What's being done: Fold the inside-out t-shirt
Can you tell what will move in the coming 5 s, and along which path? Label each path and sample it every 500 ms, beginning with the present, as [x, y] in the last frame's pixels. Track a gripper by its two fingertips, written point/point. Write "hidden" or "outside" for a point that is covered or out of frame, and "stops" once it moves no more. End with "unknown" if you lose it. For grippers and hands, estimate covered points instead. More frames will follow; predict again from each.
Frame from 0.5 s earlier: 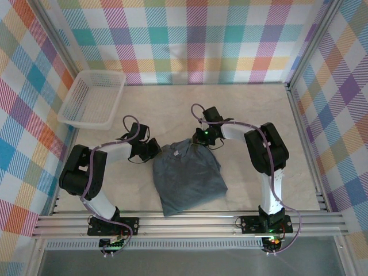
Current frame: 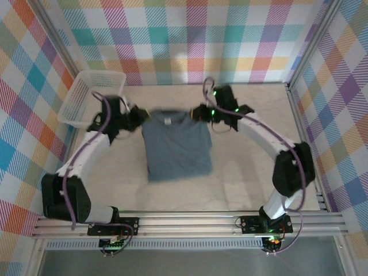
blue-grey t-shirt: [177, 145] [176, 148] [175, 150] [175, 153] [175, 157] [184, 154] [228, 143] [254, 134] [264, 125] [263, 120] [264, 118]
robot's left gripper: [149, 116]/[149, 116] [146, 142]/[146, 142] [143, 162]/[144, 162] [141, 144]/[142, 144] [132, 142]/[145, 135] [151, 162]/[159, 157] [219, 135]/[228, 132] [191, 128]/[207, 125] [164, 144]/[180, 143] [158, 139]/[175, 138] [160, 139]/[177, 138]
robot's right gripper: [193, 115]/[194, 115] [199, 126]/[199, 126] [203, 155]/[204, 155] [197, 135]/[197, 135] [198, 138]/[208, 140] [202, 144]/[214, 148] [248, 150]/[254, 163] [253, 146]/[253, 161] [262, 125]/[262, 131] [265, 113]/[266, 119] [264, 125]/[264, 125]

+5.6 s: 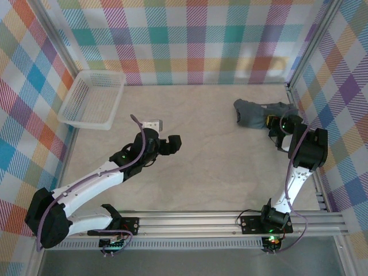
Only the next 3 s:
blue-grey t-shirt: [265, 115] [265, 109] [265, 103] [265, 97] stops
robot's left gripper: [160, 138]/[177, 138] [162, 139]/[180, 139] [161, 138]/[178, 138] [159, 137]/[177, 136] [131, 136]/[153, 133] [97, 151]/[118, 145] [113, 143]/[132, 139]
robot's right gripper: [269, 118]/[269, 118] [268, 107]/[268, 107] [268, 91]/[268, 91] [265, 92]/[265, 103] [255, 107]/[265, 115] [241, 141]/[261, 141] [245, 133]/[264, 134]

